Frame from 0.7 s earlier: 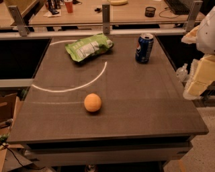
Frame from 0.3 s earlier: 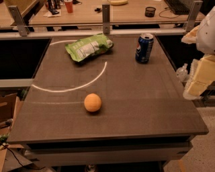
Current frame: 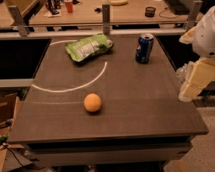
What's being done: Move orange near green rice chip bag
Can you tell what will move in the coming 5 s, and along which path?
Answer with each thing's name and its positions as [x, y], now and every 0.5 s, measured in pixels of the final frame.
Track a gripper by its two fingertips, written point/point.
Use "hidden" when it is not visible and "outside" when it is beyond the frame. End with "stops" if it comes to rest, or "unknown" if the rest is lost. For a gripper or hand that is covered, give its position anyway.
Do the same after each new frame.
robot gripper with cream padded fingers: [180, 40]/[181, 98] [176, 49]/[169, 108] [167, 57]/[160, 115] [154, 65]/[152, 124] [146, 71]/[142, 130] [140, 77]/[132, 134] [133, 84]/[122, 138] [122, 83]/[110, 135] [116, 81]/[102, 129] [109, 78]/[96, 124] [103, 78]/[89, 122]

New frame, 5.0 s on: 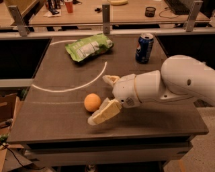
orange: [93, 102] [93, 102] [93, 101] [94, 100] [98, 97] [109, 88] [114, 79] [116, 69] [118, 60] [118, 54] [117, 49]
robot gripper with cream padded fingers: [103, 78]/[89, 122] [97, 81]/[85, 119] [92, 86]/[84, 112] [89, 91]/[85, 106] [93, 88]/[88, 103] [105, 78]/[98, 92] [111, 69]/[103, 82] [114, 60]/[105, 73] [117, 51]/[106, 63] [117, 46]/[106, 56] [117, 42]/[106, 50]

